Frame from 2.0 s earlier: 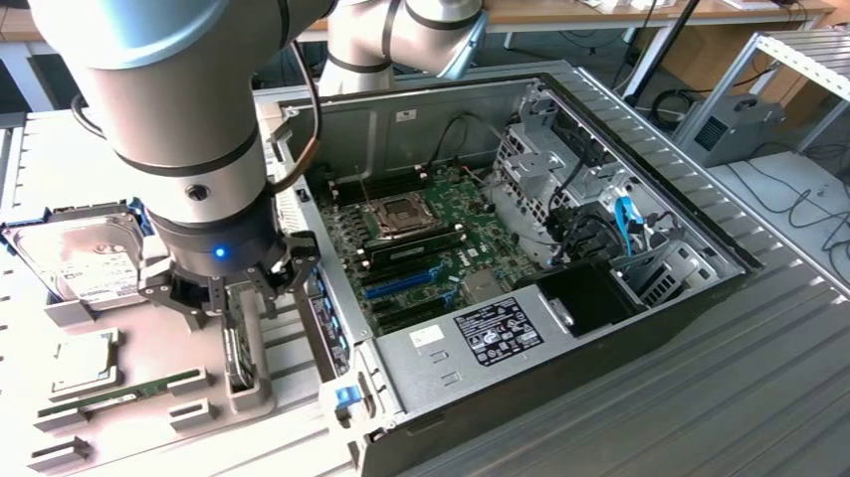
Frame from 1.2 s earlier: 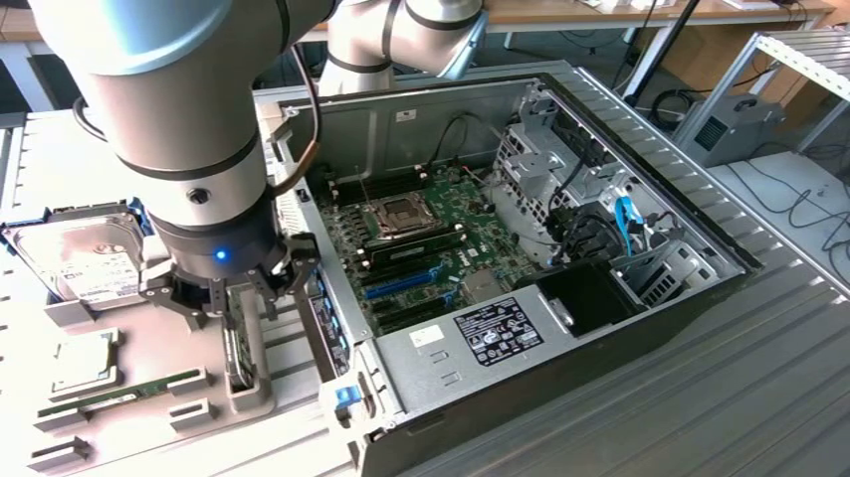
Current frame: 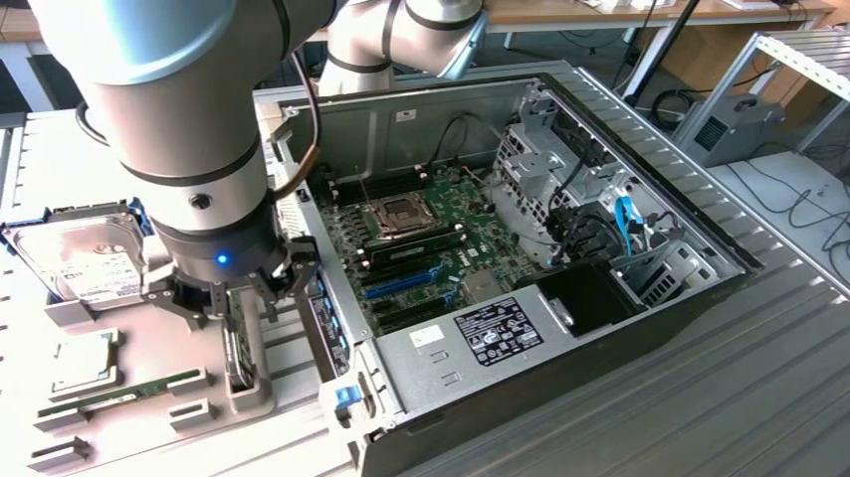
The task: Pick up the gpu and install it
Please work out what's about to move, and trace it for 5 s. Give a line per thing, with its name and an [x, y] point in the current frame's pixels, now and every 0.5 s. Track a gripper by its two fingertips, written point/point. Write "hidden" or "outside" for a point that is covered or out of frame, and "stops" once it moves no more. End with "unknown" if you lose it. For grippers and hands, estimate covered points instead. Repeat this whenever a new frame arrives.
gripper: [274, 316]/[238, 325] [274, 316]/[239, 325] [274, 317]/[239, 326] [274, 318]/[239, 327] [274, 319]/[239, 327] [273, 317]/[238, 326] [255, 309]/[220, 317] [241, 319]/[224, 323] [238, 309]/[220, 313] stops

